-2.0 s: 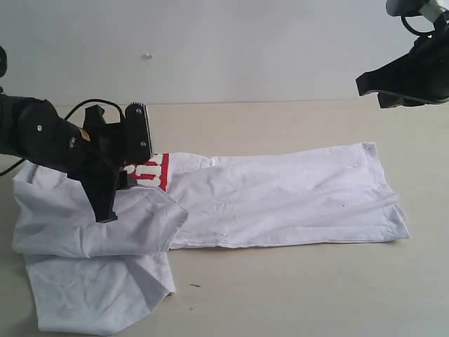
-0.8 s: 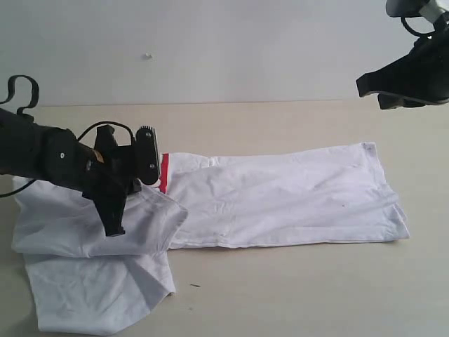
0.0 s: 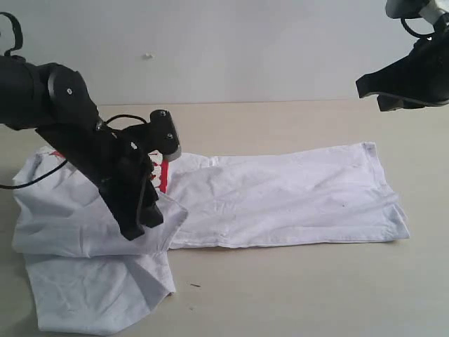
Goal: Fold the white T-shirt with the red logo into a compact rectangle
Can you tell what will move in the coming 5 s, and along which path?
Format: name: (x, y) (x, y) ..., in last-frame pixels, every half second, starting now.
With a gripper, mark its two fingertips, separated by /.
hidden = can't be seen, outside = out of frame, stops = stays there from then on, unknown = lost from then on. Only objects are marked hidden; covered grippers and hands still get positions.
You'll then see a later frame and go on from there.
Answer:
white T-shirt with red logo: (184, 219) (188, 212) (187, 212) (186, 213) (186, 213) (193, 207) (201, 198) (204, 195) (202, 197) stops
robot's left gripper: (154, 202)/(159, 227) (168, 209)/(170, 236) (156, 236)/(155, 254) (146, 252)/(151, 292) (102, 291)/(105, 331) (86, 287)/(86, 290) (115, 185)/(114, 188) (143, 177)/(140, 184) (152, 148)/(148, 183) (117, 129)/(125, 140) (164, 177)/(149, 220)

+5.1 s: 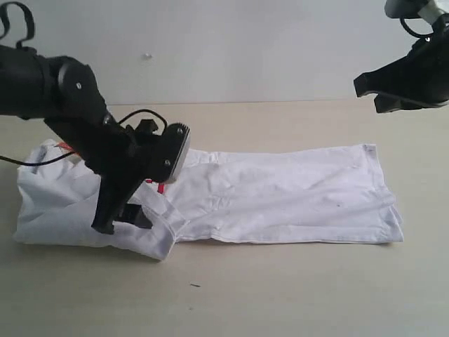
white T-shirt with red logo: (201, 197) (197, 201) (192, 209) (185, 220) (184, 222) (182, 225) stops
robot's left gripper: (165, 180)/(148, 225) (157, 213)/(154, 220) (137, 228)/(119, 256) (137, 205)/(120, 242) (138, 229)/(124, 255) (126, 231)/(122, 238) (112, 236)/(107, 243) (122, 215)/(110, 238) (98, 237)/(96, 241) (138, 232)/(120, 268) (131, 242)/(126, 251)
robot's right gripper: (375, 107)/(376, 107) (375, 103)/(376, 103) (375, 104)/(376, 104) (351, 167)/(352, 167) (350, 165)/(351, 165) (350, 185)/(350, 185) (357, 209)/(357, 209) (357, 224)/(357, 224) stops

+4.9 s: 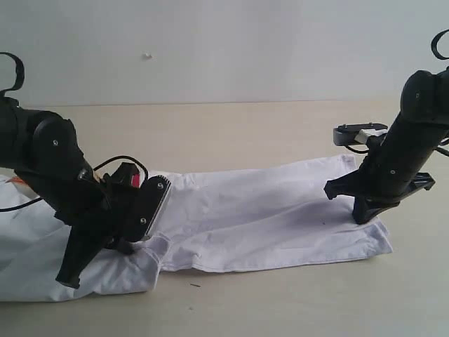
white T-shirt with red logo: (179, 225) (178, 228) (178, 228) (178, 228) (178, 228) (178, 228) (179, 227) (184, 216) stops
robot's left gripper: (133, 243)/(130, 250) (127, 222)/(121, 234) (121, 201)/(123, 210) outside/(15, 183) outside/(27, 177) outside/(27, 177) outside/(27, 176) outside/(26, 172) (2, 173)/(30, 173) (63, 172)/(80, 175) (75, 194)/(93, 207)
robot's right gripper: (356, 223)/(357, 223) (357, 223)/(357, 223) (357, 222)/(357, 222) (283, 178)/(287, 178) (161, 232)/(183, 204) (122, 277)/(146, 243) (130, 251)/(131, 249) (105, 176)/(107, 174) (148, 203)/(151, 200) (155, 227)/(164, 216) (160, 224)/(161, 223)

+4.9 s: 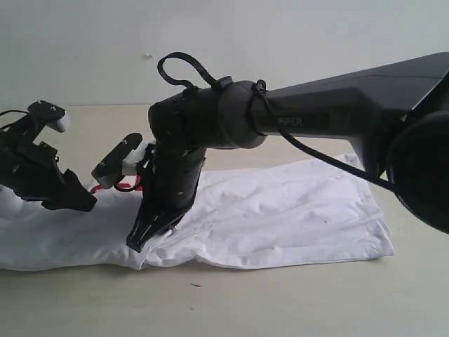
robot's left gripper: (77, 193)/(94, 206) (75, 163)/(92, 174) outside outside outside outside outside/(3, 147) outside/(13, 204) outside/(25, 193) outside/(30, 219) (20, 226)/(30, 223)
robot's right gripper: (161, 227)/(162, 226) (143, 217)/(144, 216) (121, 205)/(121, 204) (163, 224)/(166, 215) (77, 171)/(99, 146) (121, 208)/(122, 207) (121, 169)/(121, 169) (163, 107)/(164, 107) (200, 107)/(200, 106) (211, 121)/(212, 121) (213, 119)/(213, 119)

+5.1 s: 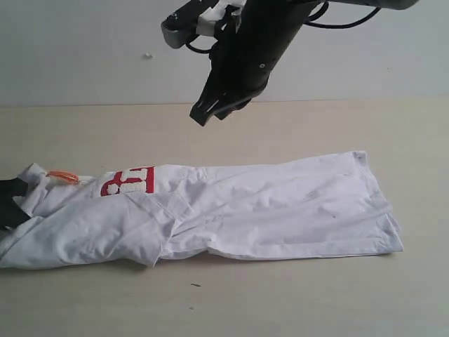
white T-shirt with red logo: (192, 213) (197, 199) (275, 199) (342, 215) (342, 215) (342, 215) (342, 215) (343, 209) (346, 189) (343, 196) (348, 195)
robot's left gripper: (24, 224)/(28, 223) (57, 141)/(61, 139) (281, 115)/(287, 113) (381, 180)/(442, 184) (276, 128)/(294, 133) (172, 117)/(173, 118) (141, 124)/(142, 124) (142, 125)/(142, 126) (142, 121)/(142, 121) (141, 127)/(142, 127) (146, 132)/(146, 132)
robot's right gripper: (216, 110)/(217, 110) (271, 65)/(272, 65) outside outside outside (393, 136)/(414, 134) (416, 218)/outside (406, 200)/(410, 202) (405, 132)/(409, 132) (402, 131)/(429, 133) (403, 182)/(403, 182)

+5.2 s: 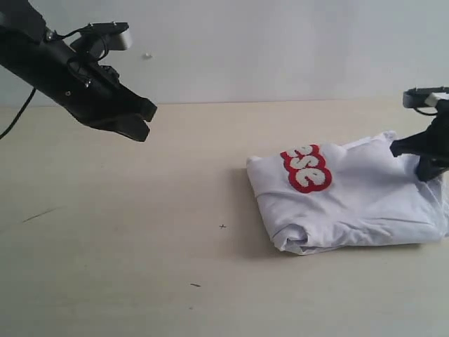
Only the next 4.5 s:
white T-shirt with red logo: (349, 195) (318, 197) (266, 200) (223, 225) stops
robot's left gripper: (145, 136)/(145, 136) (130, 95)/(131, 95) (113, 74)/(113, 74) (112, 73)/(112, 73) (85, 29)/(86, 29) outside outside outside outside outside
robot's right gripper: (420, 175)/(420, 175) (373, 189)/(374, 189) (292, 197)/(292, 197) (252, 226)/(252, 226) (249, 112)/(249, 112) outside outside outside stops

